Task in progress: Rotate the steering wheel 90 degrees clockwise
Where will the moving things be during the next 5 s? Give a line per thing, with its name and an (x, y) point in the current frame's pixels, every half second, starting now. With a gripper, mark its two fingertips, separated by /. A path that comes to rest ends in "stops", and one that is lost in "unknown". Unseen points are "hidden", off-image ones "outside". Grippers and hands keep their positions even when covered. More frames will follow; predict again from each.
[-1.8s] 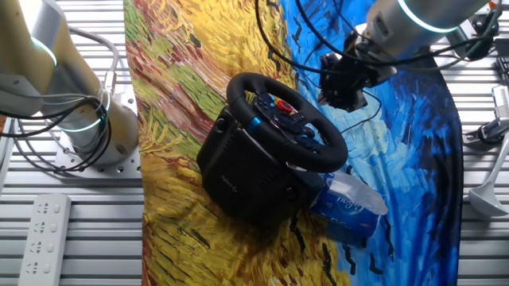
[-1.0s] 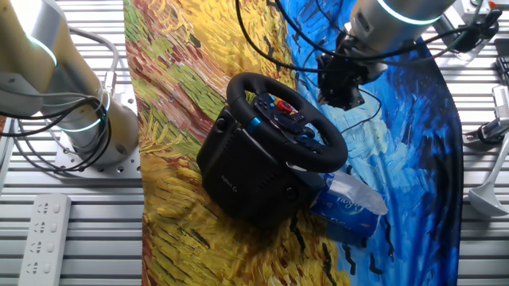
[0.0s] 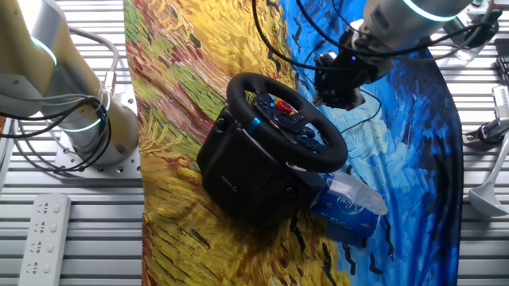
gripper: (315, 104)/(315, 104) (288, 103)/(288, 103) (263, 97)/(263, 97) (256, 93)/(256, 93) stops

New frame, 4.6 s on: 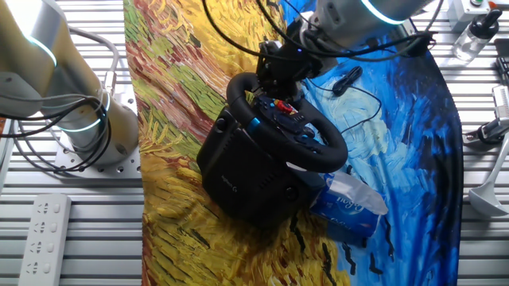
gripper: (256, 93)/(256, 93) (255, 93)/(255, 93) (251, 90)/(251, 90) (248, 92)/(248, 92) (246, 94)/(246, 94) (247, 93)/(247, 93) (247, 94)/(247, 94) (248, 93)/(248, 93) (249, 95)/(249, 95) (248, 93)/(248, 93) (247, 88)/(247, 88)

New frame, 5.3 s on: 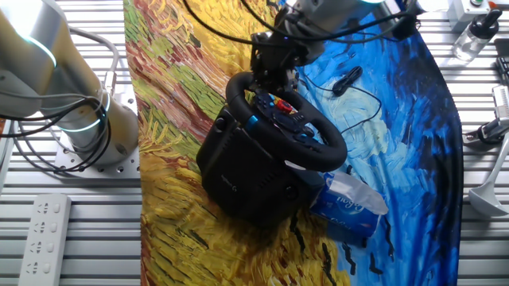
gripper: (252, 86)/(252, 86) (256, 92)/(256, 92) (256, 91)/(256, 91) (249, 93)/(249, 93) (245, 91)/(245, 91) (243, 90)/(246, 93) (238, 80)/(253, 96) (231, 76)/(260, 107) (234, 78)/(258, 104) stops

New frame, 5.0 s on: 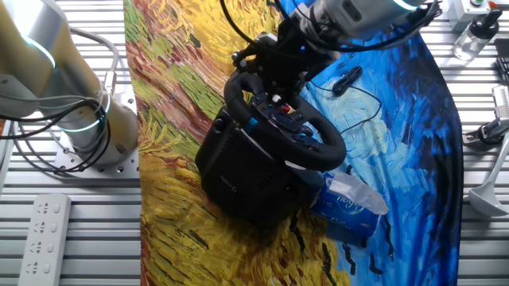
gripper: (234, 81)/(255, 104) (235, 80)/(256, 103) (235, 80)/(256, 103) (235, 80)/(255, 104) (233, 60)/(259, 91) (234, 57)/(263, 91) (233, 61)/(267, 101) (231, 77)/(260, 109) (235, 71)/(260, 103) (240, 75)/(253, 95) (246, 83)/(247, 84)

